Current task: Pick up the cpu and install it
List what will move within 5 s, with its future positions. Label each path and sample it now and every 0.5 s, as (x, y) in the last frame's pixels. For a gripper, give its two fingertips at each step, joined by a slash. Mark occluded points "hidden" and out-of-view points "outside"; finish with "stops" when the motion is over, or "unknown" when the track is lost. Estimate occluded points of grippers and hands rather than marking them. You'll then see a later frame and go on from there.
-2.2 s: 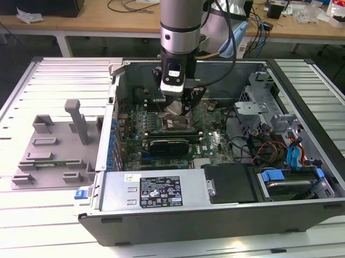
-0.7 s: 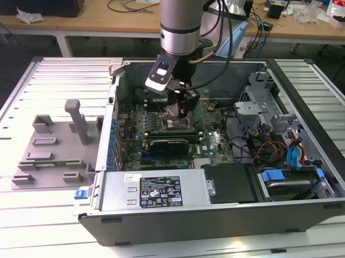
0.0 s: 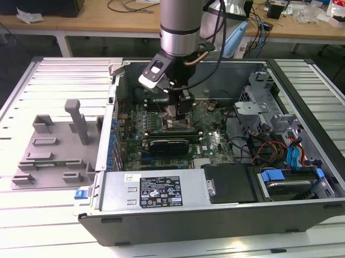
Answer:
square silver CPU chip: (175, 111) (175, 111) (175, 111) (175, 111) (175, 112) (176, 113) (176, 115) (177, 116) (177, 117) stops
gripper: (180, 118)/(174, 107) (178, 120)/(175, 108) (178, 120)/(175, 108) (178, 119)/(175, 108) (177, 120)/(174, 108) (177, 121)/(175, 110) (178, 122)/(176, 111) (179, 124)/(177, 112) (179, 126)/(177, 115) stops

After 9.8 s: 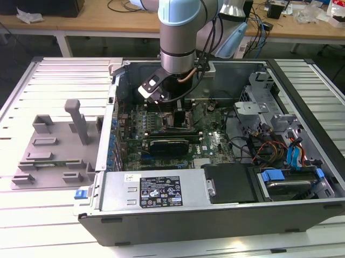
gripper: (177, 127)/(175, 114) (177, 127)/(175, 115) (177, 127)/(175, 115) (177, 127)/(175, 114) (177, 124)/(176, 118) (176, 121)/(176, 120) stops

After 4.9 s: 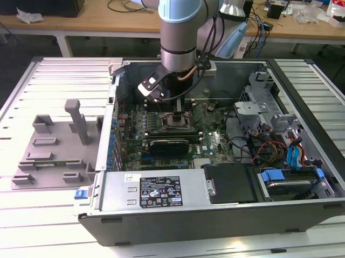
gripper: (177, 120)/(177, 120) (176, 120)/(176, 120) (176, 120)/(176, 120) (176, 121)/(176, 121) (176, 121)/(176, 121) (176, 121)/(176, 121) (176, 118)/(176, 118) (177, 112)/(177, 112) (177, 108)/(177, 108) stops

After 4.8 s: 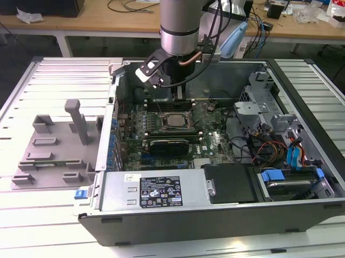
gripper: (177, 108)/(177, 108) (177, 108)/(177, 108) (177, 104)/(177, 104) (178, 101)/(178, 101) (179, 100)/(179, 100) (185, 100)/(185, 100) (192, 100)/(192, 100) (200, 100)/(200, 100) (208, 101)/(208, 101) (214, 104)/(214, 104) (213, 107)/(213, 107)

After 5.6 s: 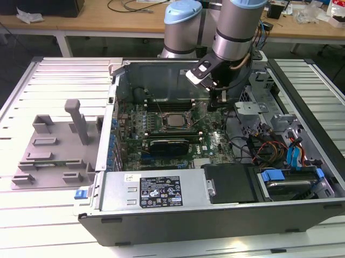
metal CPU socket retention frame: (198, 113) (197, 113) (195, 112) (191, 113) (181, 117) (176, 119) stops
gripper: (212, 110)/(212, 110) (210, 111)/(210, 110) (207, 111)/(206, 111) (202, 111)/(202, 111) (191, 111)/(191, 111) (187, 111)/(187, 111) (185, 112)/(185, 112) (182, 114)/(182, 114) stops

